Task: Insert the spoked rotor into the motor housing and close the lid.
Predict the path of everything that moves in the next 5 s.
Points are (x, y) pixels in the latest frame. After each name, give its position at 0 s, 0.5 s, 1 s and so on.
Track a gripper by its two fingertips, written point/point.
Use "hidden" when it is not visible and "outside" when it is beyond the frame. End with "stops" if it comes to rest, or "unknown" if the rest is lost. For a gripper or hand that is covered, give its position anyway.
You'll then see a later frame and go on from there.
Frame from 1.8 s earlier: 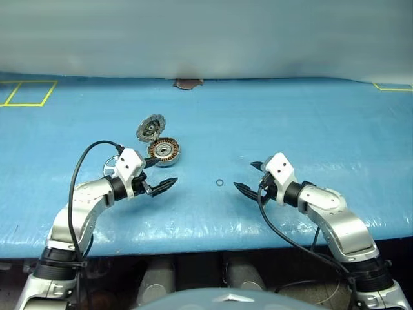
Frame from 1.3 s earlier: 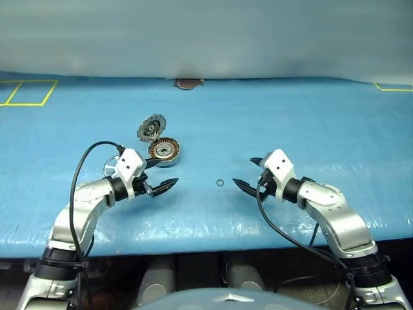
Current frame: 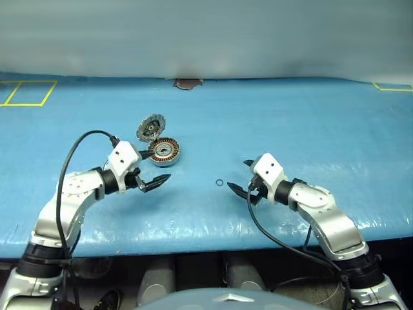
motor housing with copper coils: (164, 152) (164, 152) (164, 152) (164, 152) (164, 152) (164, 152) (164, 152) (162, 151) (161, 151) (164, 152) (179, 151)
round grey motor lid: (151, 128) (151, 128) (151, 128) (153, 127) (155, 126) (155, 125) (154, 125) (152, 126) (148, 127) (150, 127) (162, 129)
left gripper: (155, 153)/(171, 174) (159, 140)/(167, 169) (160, 143)/(166, 170) (158, 142)/(161, 168) (157, 141)/(159, 167) (162, 139)/(162, 164) (161, 139)/(162, 162) (162, 147)/(161, 164) (161, 150)/(160, 164) (164, 151)/(163, 164) (178, 152)/(177, 165)
right gripper: (243, 161)/(226, 183) (234, 161)/(217, 181) (223, 170)/(206, 194) (219, 166)/(202, 189) (217, 163)/(200, 186) (220, 161)/(202, 183) (223, 159)/(204, 181) (223, 159)/(204, 180) (223, 157)/(205, 179) (226, 157)/(206, 178) (229, 161)/(210, 180)

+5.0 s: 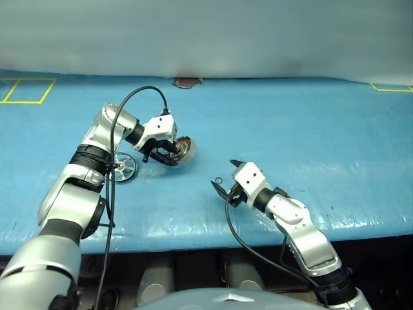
motor housing with copper coils: (179, 151) (181, 168) (185, 169) (189, 170) (191, 170) (191, 170) (191, 170) (191, 170) stops
round grey motor lid: (162, 129) (170, 139) (179, 140) (187, 141) (190, 142) stops
small ring washer: (219, 181) (219, 181) (219, 181) (219, 181) (219, 181) (219, 181) (219, 181) (219, 181) (220, 180) (207, 169) (191, 165)
left gripper: (178, 152)/(177, 165) (179, 168)/(175, 181) (181, 167)/(175, 185) (184, 167)/(175, 189) (181, 168)/(179, 192) (176, 174)/(182, 196) (175, 178)/(183, 199) (179, 177)/(187, 199) (182, 178)/(189, 202) (181, 175)/(188, 198) (175, 172)/(184, 193)
right gripper: (229, 161)/(210, 180) (237, 160)/(216, 180) (237, 160)/(216, 180) (237, 161)/(217, 180) (236, 164)/(216, 182) (234, 169)/(215, 185) (227, 173)/(213, 185) (222, 175)/(213, 184) (221, 175)/(215, 182) (208, 164)/(204, 171) (193, 161)/(189, 167)

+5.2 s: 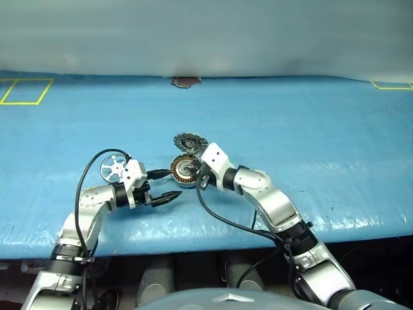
left gripper: (172, 172)/(183, 192) (169, 169)/(180, 189) (166, 167)/(177, 186) (165, 166)/(177, 185) (164, 166)/(176, 185) (163, 164)/(175, 184) (162, 164)/(174, 183) (161, 163)/(173, 181) (157, 165)/(170, 183) (141, 165)/(155, 180) (119, 161)/(137, 174)
right gripper: (189, 163)/(184, 169) (188, 165)/(183, 170) (187, 166)/(182, 171) (185, 165)/(181, 169) (183, 164)/(181, 167) (180, 156)/(177, 160) (181, 161)/(178, 164) (183, 165)/(179, 169) (183, 167)/(179, 170) (181, 172)/(178, 175) (167, 184)/(165, 187)

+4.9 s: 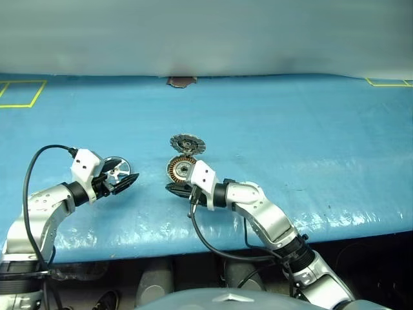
spoked rotor: (114, 171) (115, 170) (115, 172) (114, 172) (116, 172) (116, 171) (117, 172) (117, 172) (123, 172) (118, 166) (117, 161)
left gripper: (121, 161)/(139, 174) (110, 163)/(128, 177) (111, 165)/(130, 179) (110, 166)/(128, 177) (111, 167)/(128, 175) (110, 166)/(127, 172) (107, 165)/(125, 171) (104, 168)/(124, 173) (108, 174)/(123, 177) (102, 170)/(117, 172) (94, 160)/(111, 161)

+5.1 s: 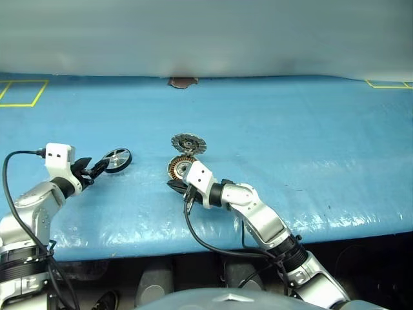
spoked rotor: (117, 160) (116, 161) (116, 161) (123, 160) (122, 158) (121, 159) (122, 159) stops
left gripper: (92, 158)/(110, 159) (101, 157)/(117, 160) (110, 163)/(119, 165) (117, 161)/(124, 163) (118, 157)/(125, 160) (114, 160)/(124, 163) (116, 160)/(124, 162) (119, 160)/(127, 161) (118, 162)/(128, 164) (117, 162)/(125, 164) (121, 162)/(134, 165)
right gripper: (168, 181)/(166, 183) (168, 180)/(167, 183) (170, 179)/(168, 181) (170, 179)/(169, 181) (172, 178)/(170, 180) (172, 177)/(171, 180) (173, 177)/(171, 179) (174, 176)/(172, 179) stops

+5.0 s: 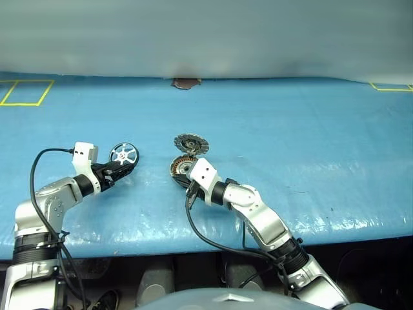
spoked rotor: (124, 157) (124, 152) (128, 151) (128, 150) (128, 150) (125, 151) stops
left gripper: (121, 162)/(134, 165) (114, 157)/(130, 156) (113, 153)/(129, 151) (108, 143)/(127, 143) (112, 140)/(131, 142) (117, 149)/(135, 151) (115, 141)/(134, 145) (106, 115)/(129, 129) (120, 119)/(128, 137) (129, 130)/(128, 147) (128, 138)/(126, 152)
right gripper: (175, 174)/(172, 177) (176, 174)/(173, 177) (176, 174)/(174, 177) (177, 176)/(174, 178) (177, 176)/(174, 178) (177, 176)/(174, 179) (177, 177)/(175, 179) (177, 178)/(175, 181) (177, 176)/(175, 178) (186, 175)/(183, 178) (188, 175)/(186, 178)

